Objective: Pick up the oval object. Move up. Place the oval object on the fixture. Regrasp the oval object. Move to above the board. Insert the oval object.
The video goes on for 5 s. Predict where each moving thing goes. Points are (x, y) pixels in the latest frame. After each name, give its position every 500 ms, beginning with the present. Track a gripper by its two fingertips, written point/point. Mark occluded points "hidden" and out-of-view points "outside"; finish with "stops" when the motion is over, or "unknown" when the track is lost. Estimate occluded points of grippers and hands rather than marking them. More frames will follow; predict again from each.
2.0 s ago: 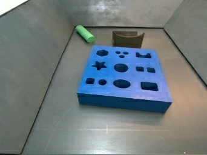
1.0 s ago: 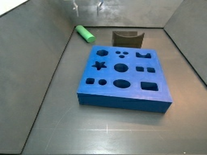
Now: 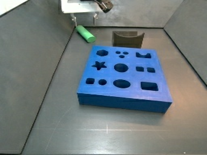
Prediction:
green oval peg: (85, 34) (87, 34) (89, 34) (91, 34) (93, 34) (90, 33) (90, 24) (90, 16) (90, 8) hidden (96, 0)
gripper: (94, 25)/(78, 26) (97, 29)/(82, 30) (99, 32)/(84, 33) (95, 32)/(88, 33) (94, 32)/(88, 33) (92, 31)/(86, 31) (92, 23)/(85, 24) (93, 18)/(85, 18) (92, 9)/(85, 10) outside outside

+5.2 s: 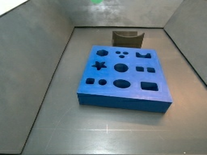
green oval peg: (96, 0) (108, 2) (120, 2) (127, 1) (128, 0) (129, 5) (130, 18) (129, 29) (129, 33) stops
gripper: outside (114, 2)/(103, 3) (126, 4)/(115, 5) (129, 3)/(119, 4) (132, 2)/(123, 2) (133, 13)/(124, 13) (132, 28)/(123, 28) (132, 38)/(124, 38) (138, 34)/(120, 34) (141, 20)/(121, 20) (135, 16)/(115, 16)

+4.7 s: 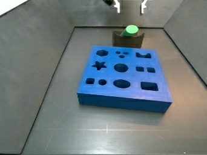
gripper: (141, 15)/(121, 15) (131, 16)/(111, 16) (120, 16)/(100, 16) (113, 28)/(93, 26) (110, 36)/(93, 29) (108, 37)/(96, 25) (107, 38)/(100, 22) (103, 38)/(103, 17) (101, 37)/(103, 16) (101, 37)/(102, 16) (107, 37)/(107, 16)

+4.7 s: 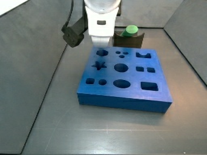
green oval peg: (129, 33) hidden hidden hidden (128, 32) (132, 19) (135, 3) (134, 0) hidden (98, 0) (87, 0)
gripper: (102, 37)/(102, 16) (111, 37)/(111, 16) (119, 38)/(119, 16) (125, 38)/(125, 16) (130, 34)/(130, 21) (134, 19)/(135, 8) (138, 1)/outside outside outside outside outside

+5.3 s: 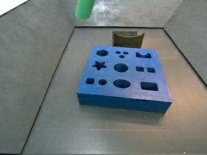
green oval peg: (87, 0) (93, 1) (99, 3) (110, 9) (121, 16) (123, 22) (122, 27) (124, 33) (124, 41) (130, 48) (134, 54)
gripper: outside outside outside outside outside outside (135, 5)/(120, 1) (133, 15)/(122, 9) (131, 29)/(125, 22) (134, 38)/(132, 31) (139, 45)/(136, 37)

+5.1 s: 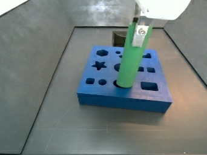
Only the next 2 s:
green oval peg: (133, 55) (125, 56) (128, 55) (122, 64) (114, 77)
blue board with shaped holes: (124, 78) (124, 78) (124, 78) (121, 80) (116, 83)
gripper: (138, 46)/(135, 38) (126, 46)/(124, 38) (130, 45)/(128, 38) (119, 55)/(118, 47) (114, 71)/(114, 62)

